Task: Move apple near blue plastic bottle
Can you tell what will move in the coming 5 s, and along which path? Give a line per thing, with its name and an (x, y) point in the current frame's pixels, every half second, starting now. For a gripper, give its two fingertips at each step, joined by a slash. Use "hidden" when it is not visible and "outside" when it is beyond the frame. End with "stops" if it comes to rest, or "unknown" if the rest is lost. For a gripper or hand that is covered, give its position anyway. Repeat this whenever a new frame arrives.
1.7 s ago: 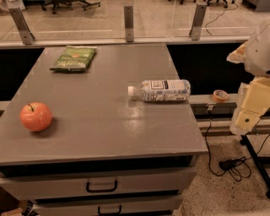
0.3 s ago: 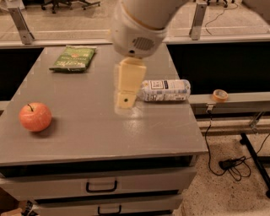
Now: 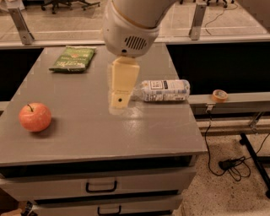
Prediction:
red apple: (36, 117) (36, 117) (36, 117) (36, 117) (36, 117) (36, 117) (35, 118) (35, 117) (43, 104) (53, 86) (60, 81)
robot gripper with yellow fingers: (117, 111)/(104, 36) (113, 109)/(102, 34) (93, 107)/(84, 41) (70, 112)/(68, 59) (51, 120)/(54, 74) (41, 131)/(45, 86) (35, 132)/(40, 99) (33, 128)/(38, 105) (41, 115)/(45, 91) (51, 97)/(55, 74) (59, 92)/(62, 68)

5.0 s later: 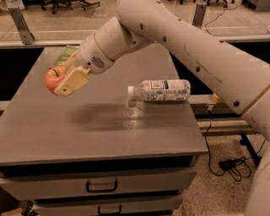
red apple: (60, 81) (85, 79) (101, 77) (108, 75) (114, 75) (120, 75) (122, 76) (125, 76) (133, 77) (134, 77) (136, 77)
robot gripper with yellow fingers: (59, 92)/(62, 68) (85, 89)/(87, 68) (101, 87)/(103, 66) (108, 84)/(109, 65) (113, 84)/(116, 65) (117, 84)/(121, 66) (119, 84)/(124, 67) (119, 86)/(127, 65) (117, 90)/(135, 61) (116, 91)/(134, 60) (116, 90)/(134, 59)

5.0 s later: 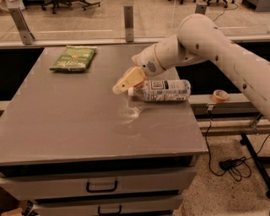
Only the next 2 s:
robot gripper with yellow fingers: (116, 90)/(134, 59) (132, 77)/(149, 47) (152, 61)/(171, 34) (174, 43)/(195, 21) (196, 25)/(220, 8)

